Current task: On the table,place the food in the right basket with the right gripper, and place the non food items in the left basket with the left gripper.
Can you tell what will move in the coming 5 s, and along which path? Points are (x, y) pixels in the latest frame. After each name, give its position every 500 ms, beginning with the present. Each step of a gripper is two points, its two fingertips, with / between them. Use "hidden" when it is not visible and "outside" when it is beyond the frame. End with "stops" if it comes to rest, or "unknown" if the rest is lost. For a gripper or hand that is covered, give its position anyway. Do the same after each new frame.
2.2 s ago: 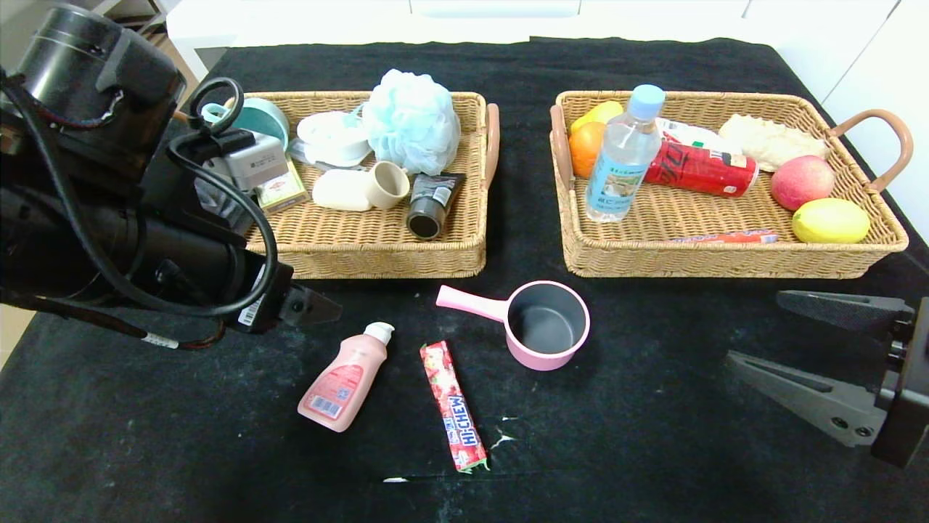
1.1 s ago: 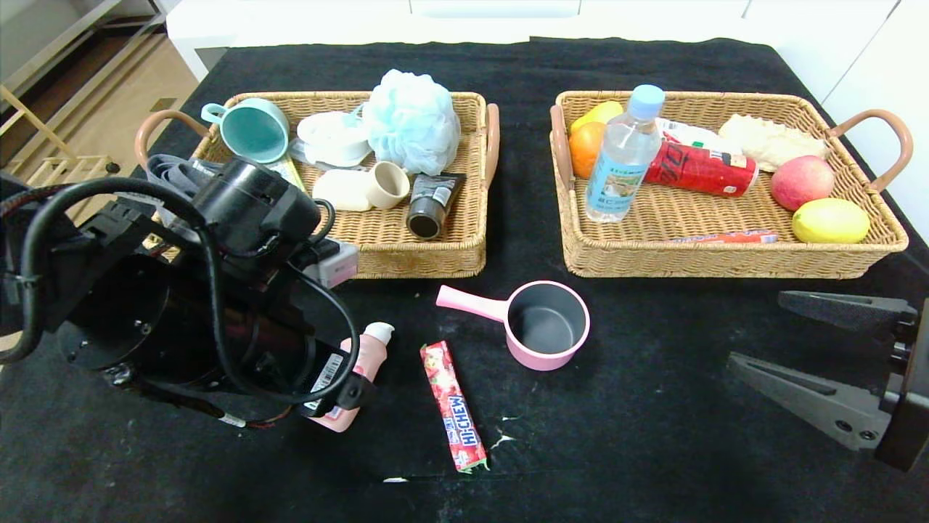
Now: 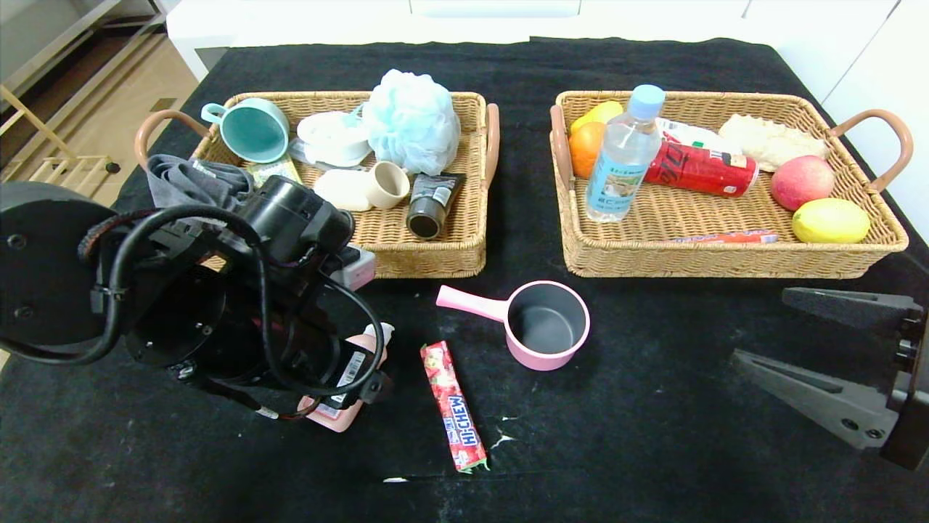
pink bottle with white cap: (345, 379) (344, 378) (343, 376) (343, 375) (343, 371) (344, 368) (347, 298) (353, 209) (334, 168) (324, 154) (333, 169)
robot's left gripper: (315, 358)/(389, 389) (317, 359)/(387, 389) (337, 365)/(371, 379) (339, 365)/(373, 380) (341, 367)/(375, 381) (341, 357)/(376, 373) (340, 291)/(379, 303) (349, 205)/(389, 208) (325, 169)/(364, 168) (314, 157)/(351, 154) (307, 164)/(358, 160)

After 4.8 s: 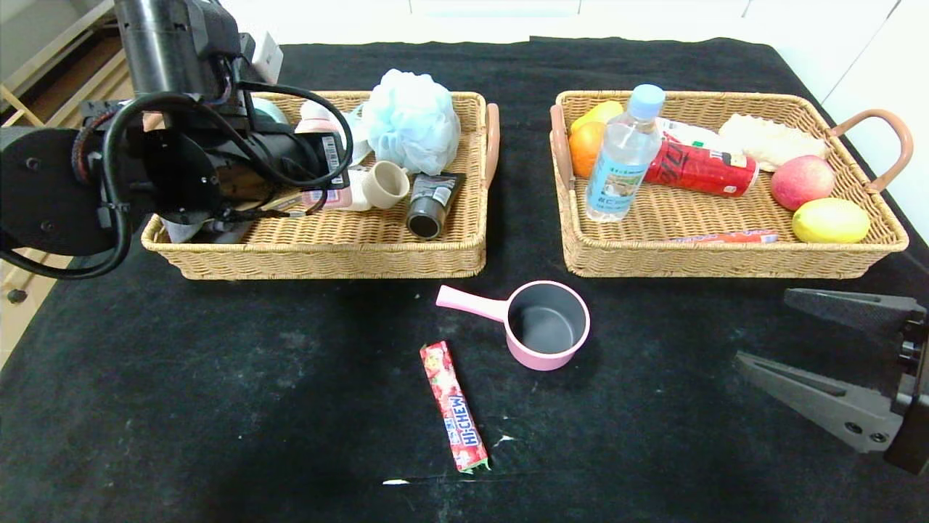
pink bottle with white cap: (324, 157) (346, 185) (347, 186) hidden hidden hidden hidden hidden hidden hidden hidden
robot's left gripper: (312, 161)/(351, 158) (302, 169)/(365, 165) (315, 174)/(389, 172) (378, 211)/(464, 217) (438, 243)/(533, 244) (452, 303)/(554, 303) (470, 332)/(569, 324) (473, 334)/(567, 318) (474, 335)/(562, 315) (479, 335)/(566, 315) (481, 341)/(566, 323)

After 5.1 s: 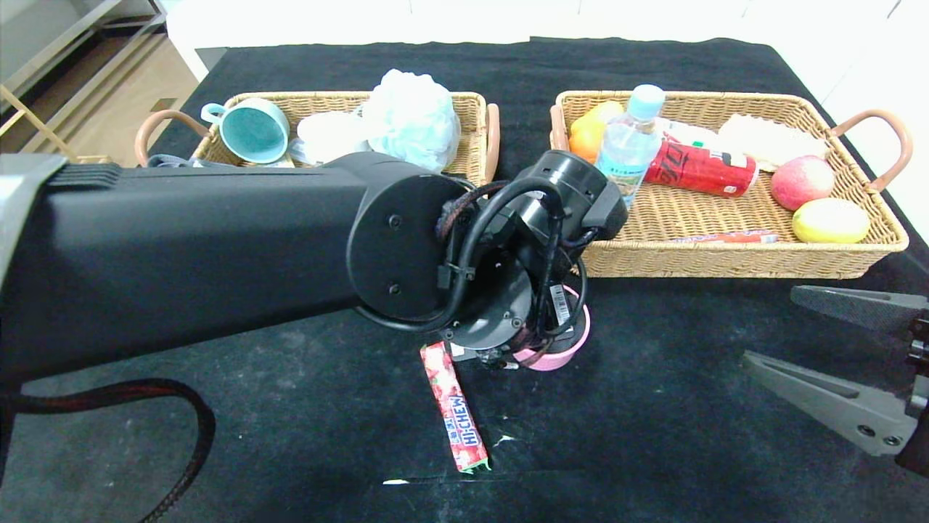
small pink saucepan: (531, 323) (532, 323) (543, 324) (543, 324) (545, 323) (550, 305) (493, 254) (424, 193) (401, 160) (396, 155) (399, 167)
robot's left gripper: (482, 340)/(566, 323) (504, 334)/(546, 325) (522, 333)/(528, 331) (522, 334)/(529, 333) (520, 332)/(527, 330) (523, 316)/(531, 315) (476, 268)/(484, 266) (407, 202)/(414, 199) (386, 170)/(393, 168) (383, 161)/(390, 159) (386, 174)/(392, 173)

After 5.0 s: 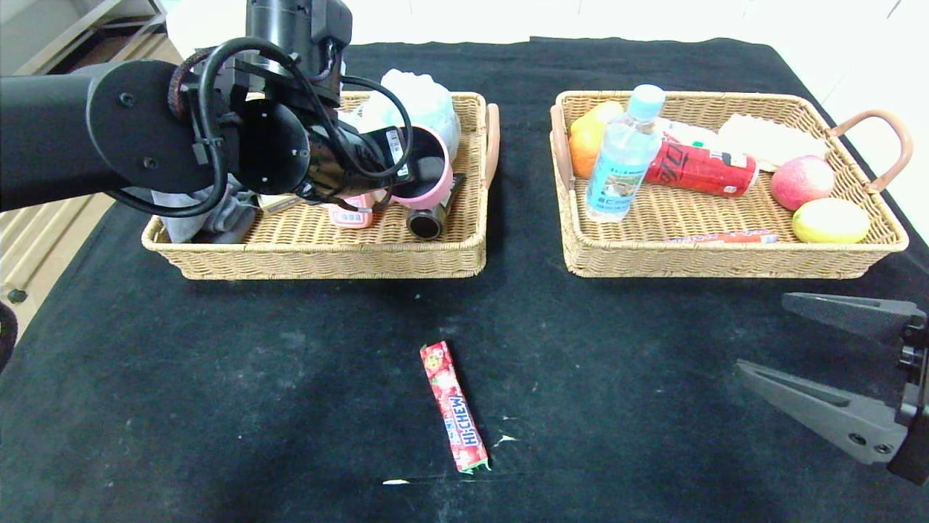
small pink saucepan: (399, 167) (400, 170) (404, 179) (402, 179) (399, 188) (369, 214) stops
robot's left gripper: (386, 174)/(392, 173) (381, 176)/(396, 172) (363, 180)/(414, 167) (353, 173)/(421, 156) (341, 200)/(421, 183) (335, 221)/(422, 204) (349, 262)/(441, 246) (374, 328)/(468, 315) (407, 372)/(499, 366) (406, 394)/(497, 390) (420, 398)/(485, 394)
robot's right gripper: (745, 378)/(784, 309) (742, 379)/(781, 310) (743, 379)/(782, 310) (744, 381)/(782, 311) (743, 383)/(781, 312) (741, 391)/(779, 316) (740, 392)/(779, 317) (739, 393)/(778, 318) stops

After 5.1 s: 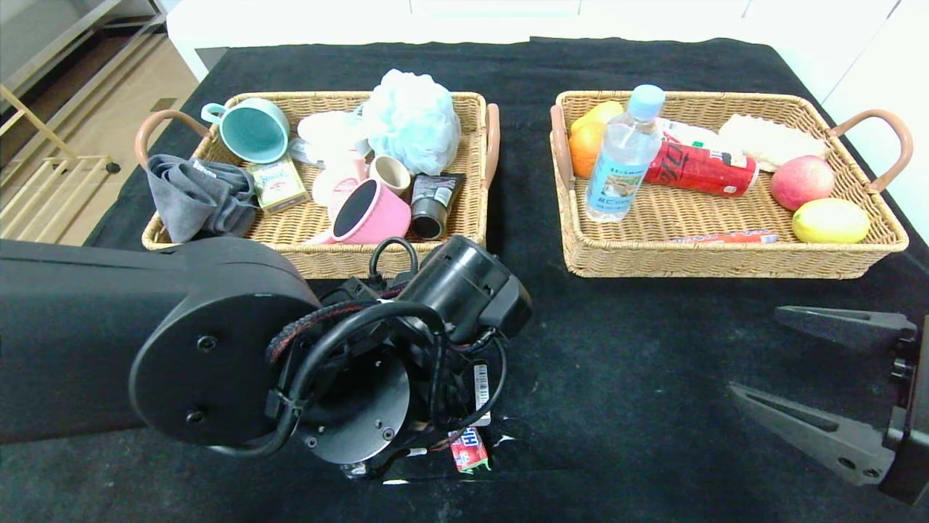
red Hi-Chew candy pack: (453, 407) (452, 408) (456, 402) (509, 359) (615, 343) (665, 365) (669, 376) (664, 381) (659, 382) stops
robot's left gripper: (427, 398)/(478, 395) (445, 399)/(457, 398) (444, 396)/(456, 395) (499, 347)/(513, 347) (611, 333)/(628, 333) (664, 349)/(680, 349) (668, 366)/(683, 367) (664, 370)/(678, 372) (639, 370)/(707, 378) (601, 367)/(691, 390) (533, 362)/(622, 420)
robot's right gripper: (737, 401)/(776, 322) (735, 403)/(773, 325) (736, 401)/(775, 324) (755, 368)/(793, 300) (810, 326)/(841, 269) (842, 310)/(871, 253) (841, 316)/(869, 258) (838, 321)/(865, 261) (838, 322)/(865, 261) (841, 308)/(870, 252) (802, 324)/(837, 270)

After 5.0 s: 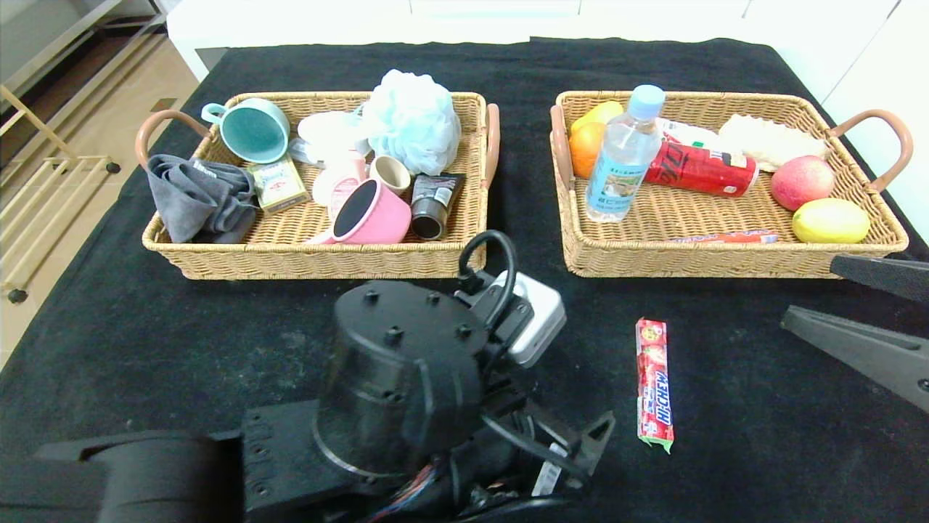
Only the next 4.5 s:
robot's left gripper: (533, 362)/(622, 420) (427, 361)/(509, 428) (405, 360)/(486, 428) (398, 355)/(481, 425) (399, 360)/(480, 432) (399, 361)/(481, 433) (400, 363)/(481, 436) (400, 362)/(481, 435) (401, 363)/(482, 437) (404, 368)/(484, 443)
robot's right gripper: (802, 324)/(837, 270) (751, 356)/(790, 300) (739, 375)/(776, 314) (705, 409)/(761, 350) (641, 362)/(725, 350) (618, 357)/(706, 351) (610, 366)/(696, 361) (604, 365)/(688, 363) (622, 369)/(666, 368) (636, 370)/(651, 369)

